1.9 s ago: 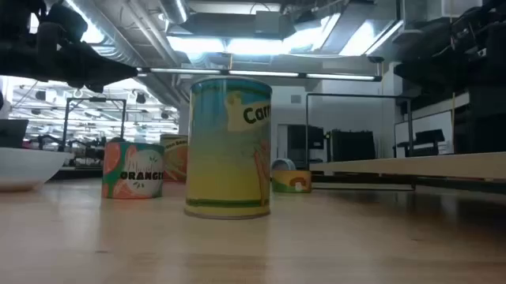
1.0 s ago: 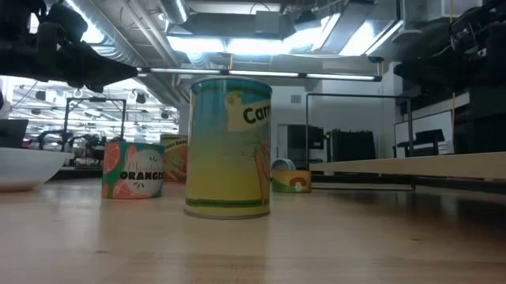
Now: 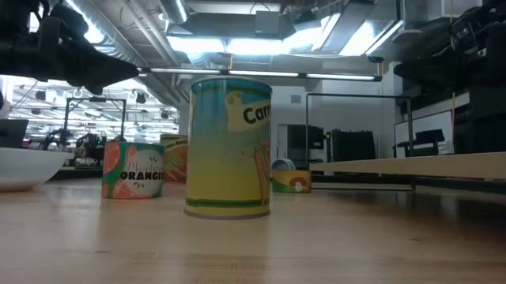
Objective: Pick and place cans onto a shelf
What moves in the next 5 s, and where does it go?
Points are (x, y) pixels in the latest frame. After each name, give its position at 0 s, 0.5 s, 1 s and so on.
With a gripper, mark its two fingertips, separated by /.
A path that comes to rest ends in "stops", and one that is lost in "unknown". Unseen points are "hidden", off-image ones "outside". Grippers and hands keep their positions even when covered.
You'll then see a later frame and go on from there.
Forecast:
robot's left gripper: (140, 71)/(138, 68) (141, 75)/(139, 69) (141, 66)/(140, 59) (134, 26)/(133, 18) (134, 22)/(130, 11) (134, 24)/(130, 9) (134, 29)/(132, 13) (153, 16)/(156, 1) (186, 19)/(196, 9) (209, 66)/(220, 62) (209, 104)/(220, 104)

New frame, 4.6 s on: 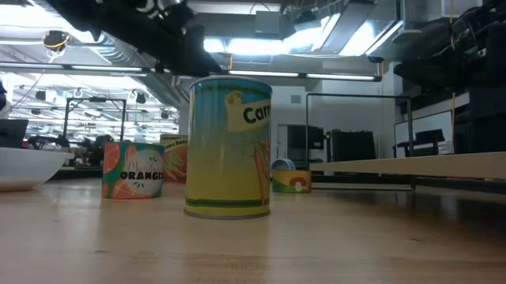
red green beans can: (176, 159) (176, 159) (176, 159) (177, 159) (177, 159) (176, 159) (192, 135) (228, 82) (277, 44) (329, 55) (349, 104)
robot's left gripper: (212, 75)/(223, 71) (201, 114)/(213, 115) (183, 135)/(194, 136) (180, 138)/(189, 140) (183, 139)/(187, 139) (186, 139)/(186, 139) (201, 122)/(201, 122) (238, 55)/(238, 55) (274, 1)/(274, 1) (343, 9)/(343, 9) (363, 75)/(363, 75)
robot's right gripper: (397, 72)/(396, 73) (397, 72)/(396, 73) (397, 72)/(396, 73) (397, 72)/(396, 73) (397, 72)/(396, 73) (397, 72)/(396, 73) (397, 72)/(396, 73) (397, 72)/(396, 73) (399, 51)/(397, 52) (402, 34)/(400, 35) (403, 29)/(402, 30)

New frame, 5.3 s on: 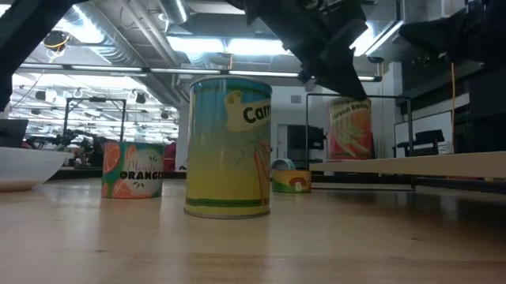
robot's left gripper: (365, 97)/(365, 97) (363, 98)/(365, 97) (365, 86)/(370, 85) (325, 24)/(328, 21) (268, 38)/(269, 36) (249, 88)/(251, 86) stops
robot's right gripper: (403, 31)/(401, 32) (402, 34)/(401, 35) (402, 33)/(401, 34) (405, 26)/(401, 31) (406, 6)/(398, 18) (358, 16)/(353, 26) (339, 68)/(335, 75) (354, 93)/(348, 98) (360, 103)/(353, 107) (356, 108)/(353, 110) (356, 109)/(356, 109)

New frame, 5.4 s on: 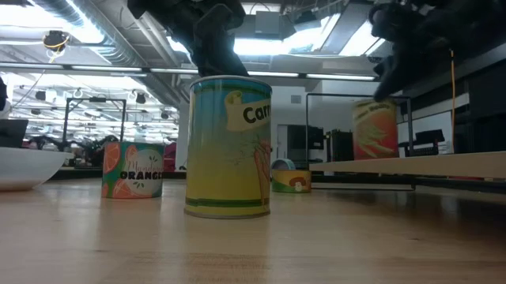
red green beans can: (376, 130) (395, 129) stops
robot's left gripper: (251, 87)/(253, 84) (252, 87)/(253, 84) (252, 87)/(253, 84) (252, 87)/(253, 84) (268, 63)/(270, 59) outside (297, 23)/(303, 16) (275, 75)/(282, 71) (266, 110)/(273, 109) (266, 125)/(273, 124) (259, 101)/(265, 100)
robot's right gripper: (377, 102)/(377, 102) (399, 102)/(399, 102) (400, 101)/(397, 101) (401, 100)/(395, 102) (402, 86)/(396, 89) (409, 59)/(403, 64) (410, 55)/(404, 59) stops

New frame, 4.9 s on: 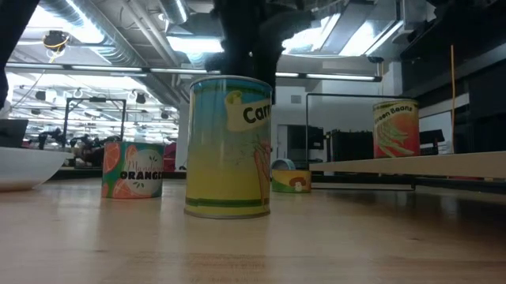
blue peas can: hidden hidden hidden hidden hidden hidden hidden (291, 105) (311, 103) (332, 100) (343, 106)
robot's left gripper: (266, 107)/(273, 105) (240, 105)/(246, 105) (240, 106)/(249, 105) (241, 130)/(250, 131) (241, 129)/(250, 130) (244, 129)/(245, 129) (259, 114)/(259, 114) (303, 52)/(303, 52) (329, 42)/(329, 42) (333, 61)/(333, 61) (340, 75)/(340, 75)

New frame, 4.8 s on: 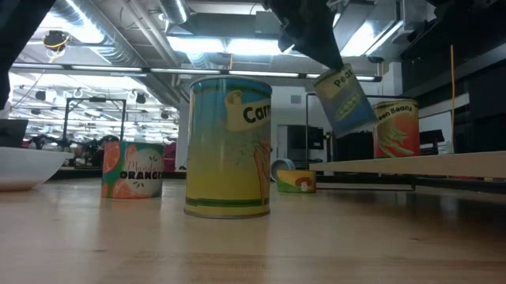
blue peas can: (345, 101) (342, 114) (344, 121) (342, 126) (354, 127) (360, 127) stops
robot's left gripper: (341, 68)/(341, 68) (339, 79)/(339, 79) (338, 89)/(338, 89) (341, 94)/(341, 94) (346, 90)/(347, 90) (347, 89)/(349, 89) (346, 90)/(347, 90) (366, 77)/(366, 77) (357, 85)/(358, 85) stops
robot's right gripper: (411, 56)/(404, 60) (410, 56)/(404, 60) (411, 56)/(404, 60) (410, 56)/(404, 60) (410, 56)/(404, 60) (411, 56)/(404, 60) (409, 51)/(402, 56) (398, 61)/(391, 65) (396, 66)/(389, 69) stops

